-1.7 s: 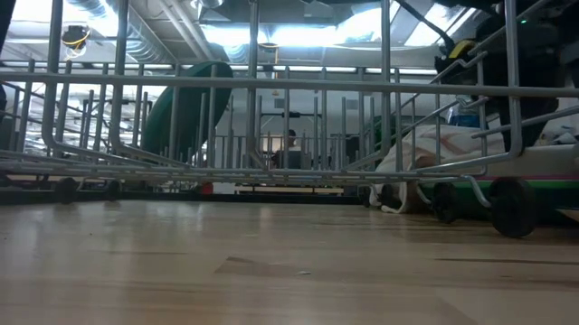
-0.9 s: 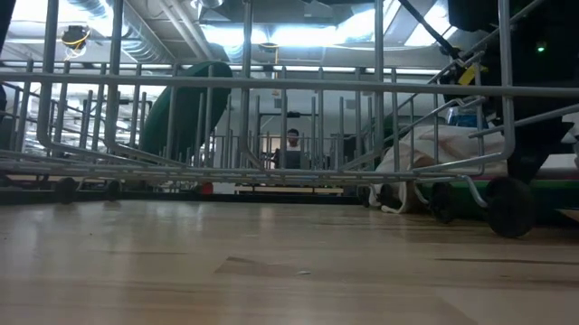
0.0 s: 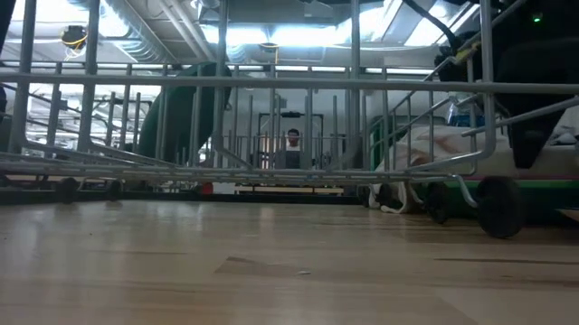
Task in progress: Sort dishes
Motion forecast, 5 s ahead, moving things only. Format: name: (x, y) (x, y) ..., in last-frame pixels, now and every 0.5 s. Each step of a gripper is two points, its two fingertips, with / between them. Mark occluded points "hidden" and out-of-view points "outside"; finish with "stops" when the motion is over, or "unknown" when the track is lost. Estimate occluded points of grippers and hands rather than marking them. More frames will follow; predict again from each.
white plate: (550, 162) (541, 153) (532, 143) (522, 125) (518, 107) (518, 99) (517, 97) (516, 95) (512, 87) (500, 73) (492, 71)
right gripper: (523, 168)/(519, 147) (524, 144)/(521, 132) (524, 120)/(523, 113) (518, 88)/(521, 83) (515, 51)/(519, 49) (503, 37)/(511, 36) (503, 35)/(511, 34) (503, 31)/(511, 30) (505, 24)/(512, 23) outside outside

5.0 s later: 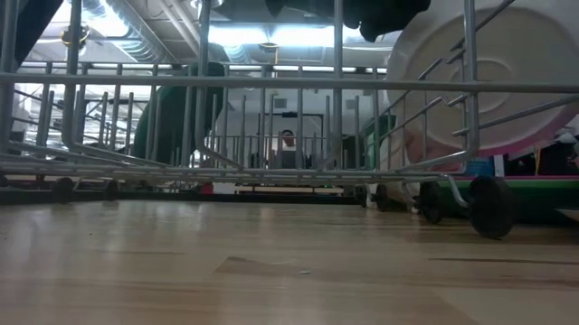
white plate: (492, 71) (491, 70) (487, 68) (482, 66) (479, 66) (478, 66) (477, 67) (477, 69) (476, 71) (476, 79) (476, 88)
left gripper: (431, 2)/(423, 7) (432, 5)/(426, 10) (438, 12)/(433, 18) (445, 20)/(441, 27) (447, 21)/(443, 28) (446, 23)/(443, 30) (446, 25)/(442, 32) (445, 27)/(441, 34) (444, 29)/(441, 36) (445, 23)/(441, 30) (446, 14)/(442, 22)
right gripper: outside outside outside outside outside outside outside outside (496, 26)/(503, 22) (491, 31)/(498, 26) (484, 37)/(492, 32)

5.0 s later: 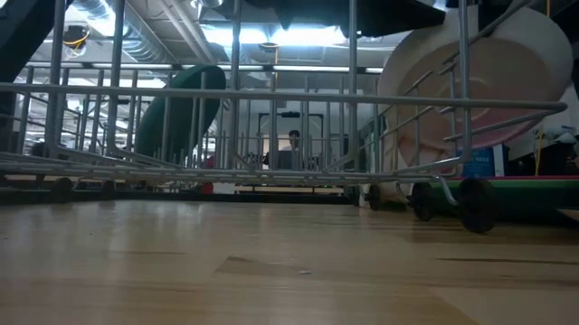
white plate: (476, 88) (516, 83) (555, 79) (556, 62) (532, 52) (493, 33) (454, 13) (397, 18) (342, 42) (318, 101) (322, 91)
left gripper: (446, 14)/(442, 22) (448, 8)/(443, 15) (450, 2)/(444, 8) (443, 0)/(436, 0) outside outside outside outside (255, 53)/(251, 55) (252, 55)/(247, 56) (250, 56)/(245, 58)
right gripper: (484, 37)/(492, 32) outside outside outside outside outside outside outside outside (314, 55)/(326, 54) (314, 43)/(326, 42)

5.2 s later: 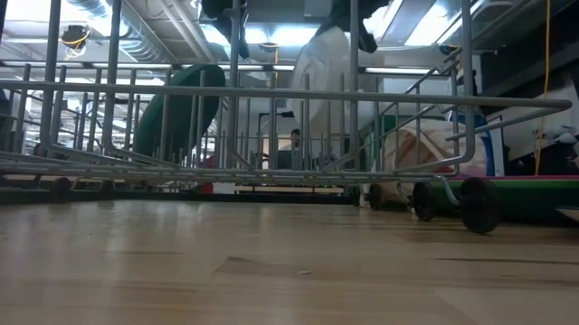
white plate: (323, 87) (319, 79) (327, 84) (326, 75) (325, 71) (326, 71) (324, 72) (319, 77) (319, 84) (328, 99) (333, 111)
gray wire dish rack: (266, 113) (266, 113) (266, 113) (266, 113) (266, 113) (266, 113) (266, 113) (266, 113) (267, 114) (271, 118) (276, 121)
left gripper: (249, 57)/(244, 59) (226, 92)/(221, 92) (229, 90)/(223, 90) stops
right gripper: (314, 38)/(326, 38) (311, 24)/(323, 25) (316, 32)/(327, 32) (317, 20)/(328, 21) (315, 18)/(326, 18) (317, 20)/(328, 20) (314, 21)/(325, 21) (308, 25)/(319, 25) (308, 35)/(319, 34) (316, 48)/(326, 46) (320, 62)/(330, 60)

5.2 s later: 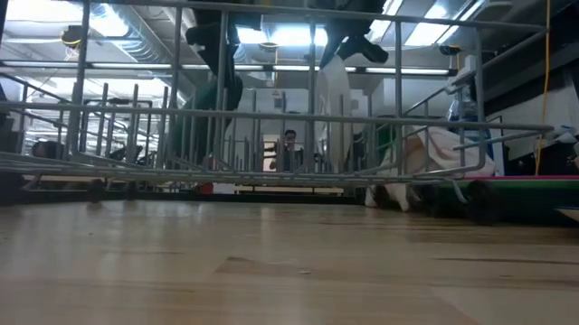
white plate: (333, 116) (333, 118) (337, 124) (341, 130) (347, 132) stops
left gripper: (233, 89)/(226, 89) (233, 89)/(226, 89) (233, 89)/(226, 89) (233, 89)/(226, 89) (233, 89)/(226, 89) (232, 77)/(226, 78) (231, 65)/(225, 66) (241, 51)/(236, 53) (259, 38)/(253, 40) (264, 35)/(258, 36) (265, 34)/(260, 36)
right gripper: (320, 69)/(330, 67) (322, 71)/(334, 70) (329, 81)/(346, 79) (349, 85)/(361, 88) (368, 90)/(378, 91) outside outside outside (516, 149)/(529, 149) (513, 157)/(527, 154) (509, 166)/(523, 159)

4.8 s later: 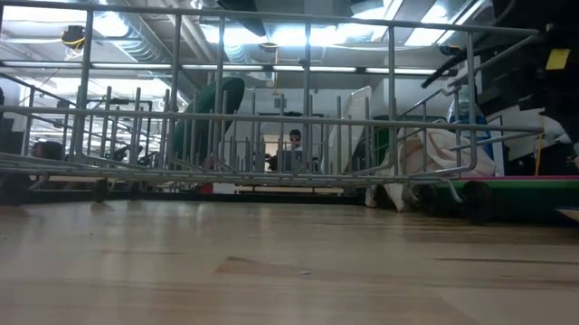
pink plate: (538, 179) (538, 179) (538, 179) (534, 151) (530, 123) (527, 96) (478, 13) hidden hidden hidden hidden
white towel with red stripes: (432, 165) (432, 165) (432, 165) (432, 164) (432, 162) (432, 161) (445, 148) (434, 167) stops
right gripper: (510, 162)/(525, 157) (508, 171)/(519, 162) (507, 179)/(514, 168) (503, 140)/(510, 131) (499, 102)/(505, 95) (496, 63)/(501, 58) outside outside outside outside outside

